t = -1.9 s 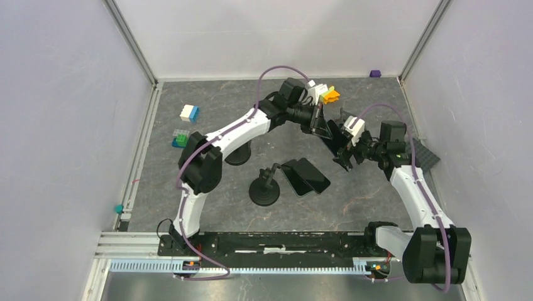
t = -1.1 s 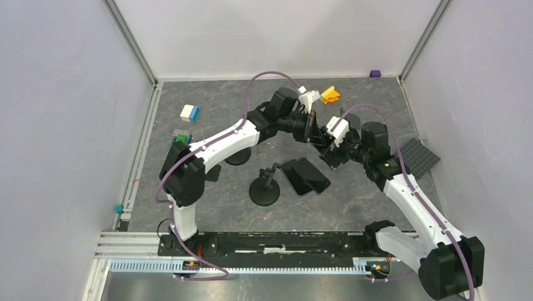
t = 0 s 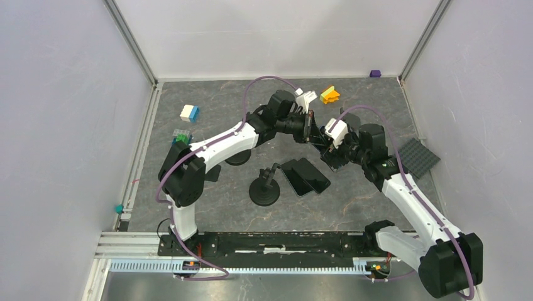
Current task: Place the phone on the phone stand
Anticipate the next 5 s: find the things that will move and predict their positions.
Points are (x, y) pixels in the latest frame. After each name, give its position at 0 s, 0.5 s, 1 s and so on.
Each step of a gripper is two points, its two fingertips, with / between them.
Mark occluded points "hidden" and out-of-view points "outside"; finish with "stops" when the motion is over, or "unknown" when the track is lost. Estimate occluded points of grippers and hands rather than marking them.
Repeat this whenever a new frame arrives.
blue-edged phone: (326, 141) (326, 141) (323, 144) (320, 146) (317, 149) (314, 151) (311, 154) (308, 157) (305, 159) (303, 162) (300, 164)
left gripper: (322, 144)/(325, 139) (322, 144)/(325, 139) (319, 147)/(322, 141) (316, 149)/(319, 143) (312, 152)/(316, 144) (309, 155)/(313, 146) (306, 157)/(310, 148) (302, 160)/(306, 150) (299, 163)/(303, 152) (296, 166)/(300, 154) (292, 168)/(297, 156)
right gripper: (321, 158)/(321, 137) (321, 158)/(321, 137) (318, 161)/(319, 139) (315, 164)/(316, 141) (312, 167)/(313, 143) (309, 170)/(311, 146) (306, 173)/(308, 148) (303, 176)/(305, 150) (300, 179)/(302, 152) (298, 182)/(300, 154) (295, 185)/(297, 156)

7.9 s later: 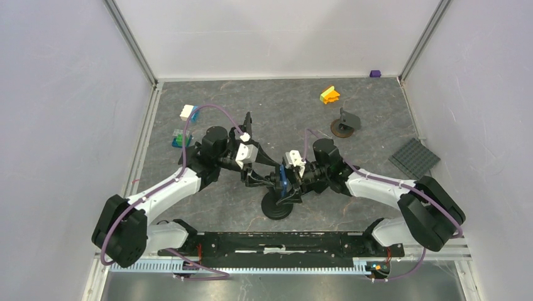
blue-edged phone: (283, 179) (286, 171) (288, 167) (288, 170) (293, 170) (300, 169) (301, 163) (301, 158) (301, 152) (302, 148) (302, 147)
black round-base clamp phone stand: (277, 199) (277, 196) (277, 194) (275, 196) (272, 193) (269, 187) stops
left gripper: (273, 184)/(280, 166) (276, 184)/(281, 166) (277, 184)/(282, 166) (277, 186)/(282, 168) (277, 183)/(282, 165) (277, 178)/(281, 160) (283, 171)/(287, 156) (289, 164)/(293, 152) (296, 156)/(298, 149) (300, 152)/(303, 146) (301, 153)/(304, 146)
right gripper: (278, 202)/(281, 168) (283, 190)/(283, 160) (286, 183)/(284, 156) (286, 187)/(284, 158) (290, 186)/(289, 159) (297, 184)/(296, 160) (299, 179)/(297, 157) (300, 174)/(298, 152) (302, 170)/(299, 148) (303, 166)/(300, 145) (303, 165)/(301, 145)

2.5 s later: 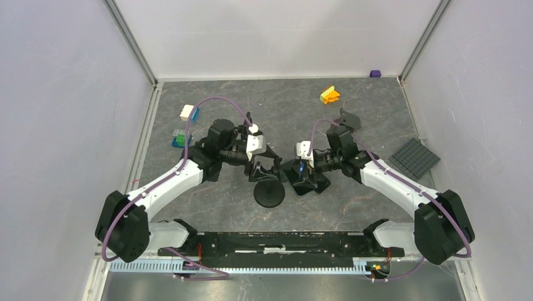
blue-edged phone: (301, 169) (301, 163) (301, 157) (301, 152) (302, 148) (302, 147) (303, 151) (300, 162) (290, 180) stops
left gripper: (277, 178)/(281, 160) (284, 171)/(287, 156) (290, 163)/(293, 152) (296, 156)/(299, 149) (300, 152)/(303, 146) (301, 153)/(304, 146) (301, 155)/(303, 150) (298, 153)/(302, 148) (295, 141)/(300, 138) (289, 161)/(297, 158) (288, 164)/(295, 160)
right gripper: (297, 184)/(297, 160) (299, 179)/(297, 156) (301, 174)/(298, 152) (302, 169)/(299, 148) (303, 166)/(300, 145) (303, 165)/(301, 145) (306, 165)/(303, 146) (310, 165)/(307, 148) (311, 166)/(309, 153) (307, 187)/(302, 169) (304, 188)/(300, 169)

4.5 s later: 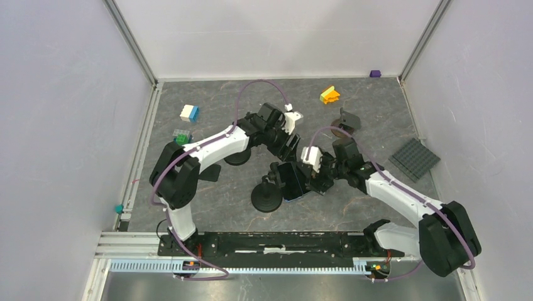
blue-edged phone: (290, 181) (290, 181) (289, 180) (289, 180) (289, 179) (289, 179) (288, 178) (289, 173) (291, 162) (293, 151) (293, 147)
left gripper: (289, 161)/(297, 158) (288, 164)/(295, 160) (287, 166)/(293, 162) (286, 169)/(292, 164) (284, 172)/(290, 166) (283, 174)/(289, 168) (282, 177)/(287, 170) (284, 174)/(288, 167) (288, 166)/(292, 160) (292, 157)/(296, 152) (294, 154)/(297, 148)
right gripper: (306, 187)/(302, 169) (304, 188)/(300, 169) (302, 189)/(298, 170) (300, 189)/(296, 170) (298, 190)/(294, 171) (296, 191)/(292, 171) (294, 192)/(290, 172) (294, 188)/(290, 168) (295, 181)/(291, 161) (296, 173)/(292, 153) (296, 168)/(293, 149)

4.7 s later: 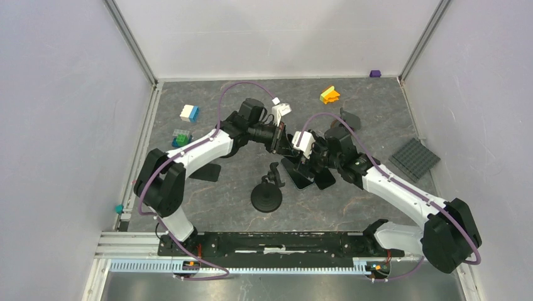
blue-edged phone: (293, 147) (294, 146) (294, 146) (294, 146) (298, 147) (303, 152) (298, 164) (294, 172) (292, 173) (291, 171) (293, 158)
left gripper: (294, 155)/(297, 149) (294, 153)/(297, 147) (295, 152)/(297, 146) (294, 152)/(297, 145) (287, 156)/(292, 145) (264, 166)/(275, 160) (258, 183)/(266, 170) (255, 194)/(262, 175) (260, 191)/(265, 168) (264, 188)/(266, 159) (279, 161)/(279, 137)
right gripper: (297, 170)/(292, 150) (296, 167)/(293, 148) (295, 164)/(293, 145) (295, 163)/(294, 145) (297, 164)/(297, 146) (306, 169)/(301, 151) (300, 182)/(296, 158) (296, 191)/(293, 162) (294, 193)/(291, 163) (294, 192)/(291, 162) (294, 176)/(293, 152)

